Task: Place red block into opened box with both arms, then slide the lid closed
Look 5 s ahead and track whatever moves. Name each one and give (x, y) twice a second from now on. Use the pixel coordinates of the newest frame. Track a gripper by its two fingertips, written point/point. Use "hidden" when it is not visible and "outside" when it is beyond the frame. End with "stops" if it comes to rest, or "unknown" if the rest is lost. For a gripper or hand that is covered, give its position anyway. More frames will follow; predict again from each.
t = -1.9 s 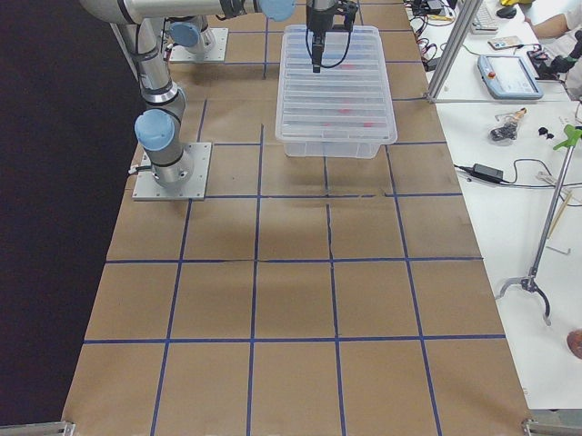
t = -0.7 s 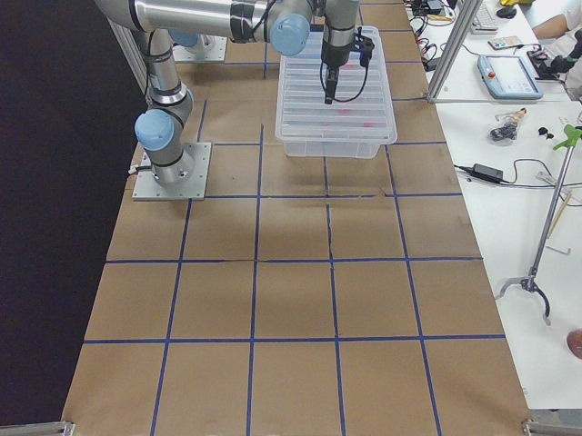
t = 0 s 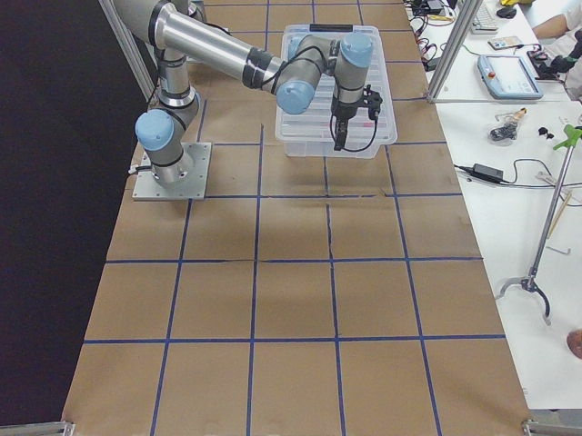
clear plastic box lid: (335, 81) (335, 81) (335, 82) (335, 83) (335, 93) (335, 102) (335, 110) stops
robot's left gripper: outside outside outside outside outside (331, 2)/(311, 1) (332, 14)/(314, 11) (334, 25)/(316, 22) (333, 36)/(315, 33) (328, 42)/(317, 40) (330, 34)/(323, 33)
robot's right gripper: (337, 133)/(336, 154) (331, 136)/(330, 158) (324, 136)/(324, 158) (323, 141)/(328, 162) (325, 148)/(332, 169) (324, 160)/(330, 182) (322, 170)/(328, 192) (320, 176)/(326, 198) (324, 152)/(327, 174) (328, 83)/(327, 102) (321, 55)/(319, 72)

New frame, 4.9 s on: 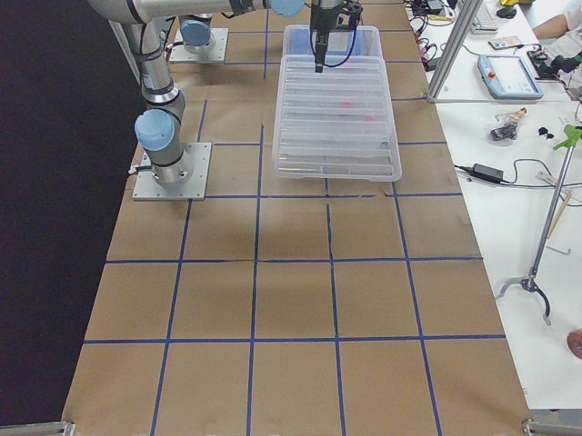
robot's left gripper: (329, 37)/(323, 36) (330, 12)/(323, 11) (328, 10)/(320, 10) (326, 31)/(318, 30) (326, 54)/(319, 54) (326, 65)/(318, 65) (325, 71)/(317, 70) (332, 62)/(315, 62) (334, 34)/(313, 34) (332, 4)/(315, 10) outside
robot's right gripper: (321, 55)/(319, 72) (321, 57)/(320, 75) (322, 57)/(321, 74) (323, 57)/(321, 75) (323, 59)/(321, 77) (323, 59)/(321, 77) (323, 59)/(321, 77) (323, 59)/(321, 77) (327, 69)/(325, 87) (328, 118)/(328, 141) (327, 180)/(327, 206)

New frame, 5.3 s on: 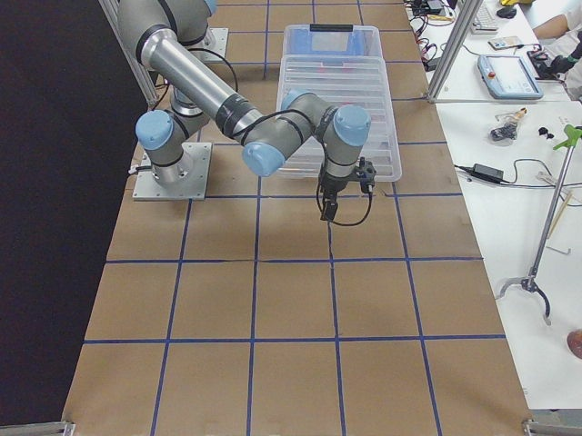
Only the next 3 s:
clear plastic box lid: (336, 114) (335, 107) (335, 101) (335, 95) (335, 85) (335, 78) (335, 78)
robot's right gripper: (323, 194)/(323, 219) (316, 187)/(316, 212) (316, 172)/(316, 196) (316, 157)/(317, 181) (320, 142)/(321, 166) (324, 132)/(326, 155) (329, 90)/(329, 112)

